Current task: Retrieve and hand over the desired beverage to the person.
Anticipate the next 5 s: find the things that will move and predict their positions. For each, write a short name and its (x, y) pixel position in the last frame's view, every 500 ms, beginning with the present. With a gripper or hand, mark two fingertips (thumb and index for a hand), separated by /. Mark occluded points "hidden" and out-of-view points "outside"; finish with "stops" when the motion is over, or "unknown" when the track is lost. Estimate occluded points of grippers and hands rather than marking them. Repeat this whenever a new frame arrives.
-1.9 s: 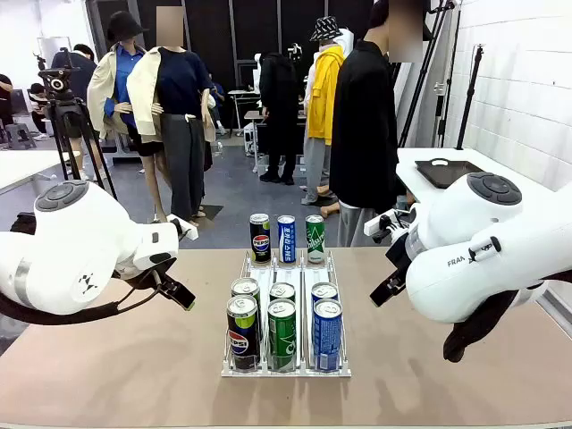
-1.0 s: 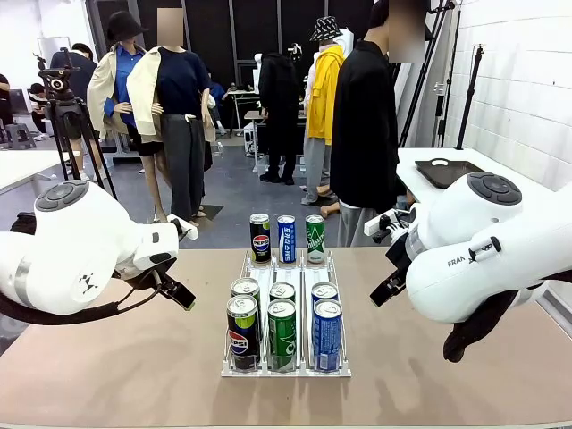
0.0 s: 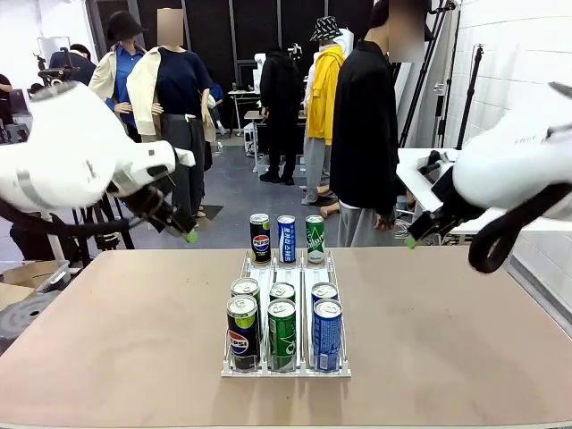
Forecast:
black tray: (452, 174) (453, 174) (454, 172) (440, 158) (393, 155) (332, 158) (307, 176) (299, 195) (290, 202) (287, 204) (288, 208)
hand on the left: (392, 223)/(387, 229) (418, 191)/(412, 199) (468, 173)/(469, 182) (445, 155)/(445, 165) (375, 147)/(371, 161) (299, 147)/(290, 164) (266, 168)/(255, 182) (257, 191)/(245, 202) (249, 198)/(234, 210) (246, 198)/(231, 212) (243, 200)/(231, 212)
hand on the right: outside outside outside (445, 127)/(444, 140) (417, 131)/(421, 145) (371, 144)/(382, 158) (357, 166)/(365, 180) (350, 183)/(357, 199) (343, 192)/(348, 207) (341, 197)/(346, 210) (342, 203)/(347, 213)
robot's left gripper: (192, 240)/(164, 230) (154, 201)/(130, 208) (72, 195)/(54, 214) (42, 197)/(47, 223) (33, 218)/(41, 245) stops
robot's right gripper: (439, 234)/(410, 245) (453, 221)/(430, 216) (492, 225)/(480, 206) (508, 237)/(505, 212) (510, 239)/(513, 213) stops

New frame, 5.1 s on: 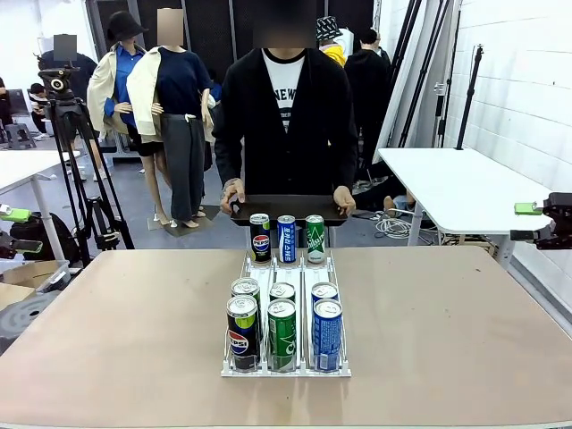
blue Pocari Sweat can: (287, 240) (287, 240) (287, 239) (290, 207) (289, 183) (287, 162) (286, 155) (285, 156) (284, 157) (283, 159) (285, 173)
hand on the left: (242, 201)/(231, 213) (288, 223)/(268, 231) (298, 233)/(277, 238) (301, 208)/(281, 217) (300, 185)/(280, 194) (298, 165)/(279, 173) (297, 158)/(278, 166) (297, 159)/(277, 167) (296, 160)/(275, 169) (295, 161)/(275, 171) (296, 175)/(276, 186)

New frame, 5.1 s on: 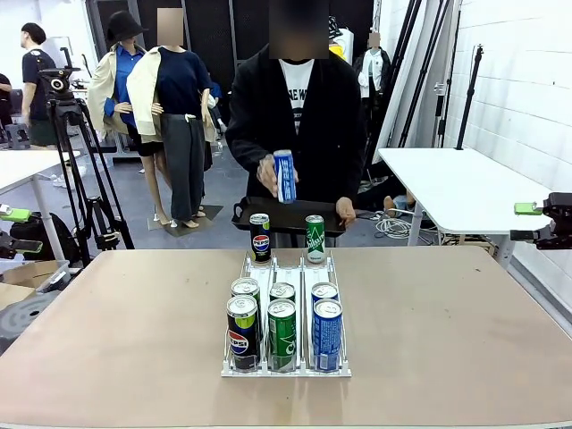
blue Pocari Sweat can: (285, 177) (288, 225) (289, 237) stops
hand on the left: (297, 179)/(276, 189) (297, 220)/(278, 231) (282, 214)/(266, 222) (261, 200)/(249, 206) (237, 202)/(232, 215) (230, 202)/(225, 217) (234, 202)/(229, 217) (240, 200)/(234, 214) (239, 200)/(233, 214) stops
hand on the right: (341, 214)/(346, 225) (342, 213)/(346, 224) (342, 212)/(346, 223) (341, 210)/(346, 221) (340, 205)/(345, 217) (339, 206)/(343, 219) (344, 206)/(347, 219) (350, 206)/(352, 218) (350, 205)/(351, 218) (349, 205)/(350, 217) outside
robot's right gripper: (511, 235)/(515, 210) (511, 235)/(515, 210) (511, 235)/(515, 210) (505, 234)/(510, 208) (499, 222)/(502, 196) (476, 221)/(472, 198) (442, 221)/(430, 207) (410, 222)/(390, 220) (378, 240)/(352, 254) (360, 252)/(333, 274) (346, 242)/(317, 269)

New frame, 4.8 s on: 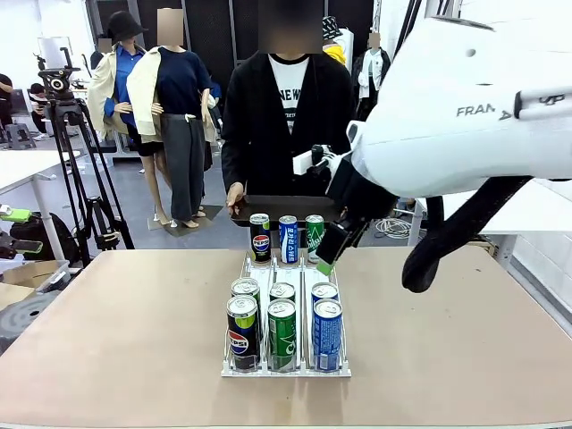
robot's right gripper: (350, 245)/(322, 271) (343, 252)/(314, 280) (344, 254)/(313, 280) (354, 265)/(318, 285) (359, 275)/(321, 292) (357, 284)/(315, 297) (358, 294)/(317, 306) (358, 304)/(317, 316) (355, 308)/(316, 321) (354, 316)/(315, 329) (345, 320)/(317, 331)

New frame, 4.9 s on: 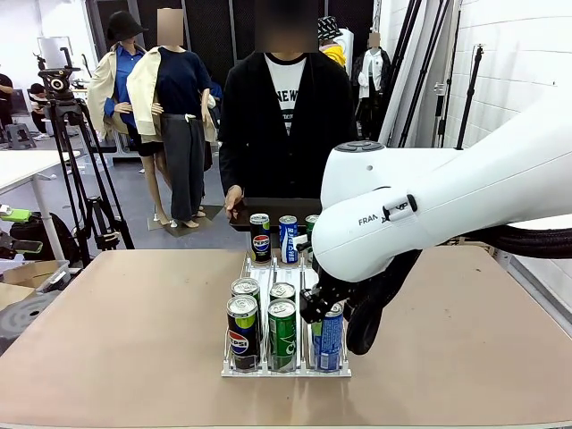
blue Pocari Sweat can: (328, 335) (329, 335) (329, 335) (329, 335) (324, 310) (331, 278) (342, 246) (371, 215) (428, 185) (451, 179) (466, 180)
blue Pocari Sweat can: (324, 316) (324, 316) (324, 316) (324, 316) (325, 321) (326, 326) (326, 332) stops
robot's right gripper: (349, 318)/(316, 330) (341, 322)/(318, 331) (341, 322)/(318, 331) (341, 322)/(318, 331) (338, 306)/(314, 315) (326, 270)/(301, 280) (335, 245)/(311, 255) (382, 191)/(359, 197) (441, 165)/(421, 170) (482, 169)/(462, 173) (493, 169)/(474, 174)

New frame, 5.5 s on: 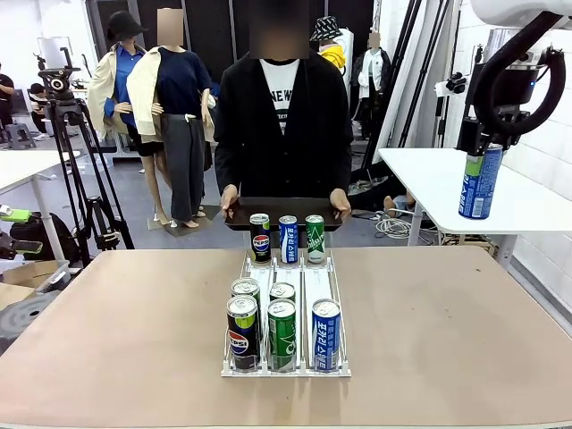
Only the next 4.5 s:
black tray: (284, 214) (284, 183) (290, 185) (290, 211) (290, 219) (290, 228) (292, 237) (293, 245) stops
blue Pocari Sweat can: (480, 181) (480, 181) (480, 181) (480, 181) (472, 177) (464, 173) (411, 170) (364, 172) (339, 188) (324, 200)
hand on the left: (227, 204)/(224, 217) (220, 174)/(221, 189) (217, 173)/(211, 189) (204, 196)/(194, 214) (202, 205)/(193, 223) (200, 214)/(191, 231) (197, 226)/(191, 241) (194, 235)/(190, 249) stops
hand on the right: (341, 207)/(344, 220) (347, 173)/(348, 189) (359, 167)/(373, 189) (372, 190)/(388, 214) (379, 200)/(389, 223) (386, 210)/(391, 231) (390, 222)/(394, 242) (393, 232)/(396, 250) stops
robot's right gripper: (492, 170)/(473, 174) (492, 170)/(473, 174) (492, 170)/(473, 174) (492, 170)/(473, 174) (492, 170)/(473, 174) (474, 160)/(456, 166) (421, 145)/(404, 153) (373, 158)/(359, 166) (344, 179)/(332, 187) (330, 190)/(320, 197)

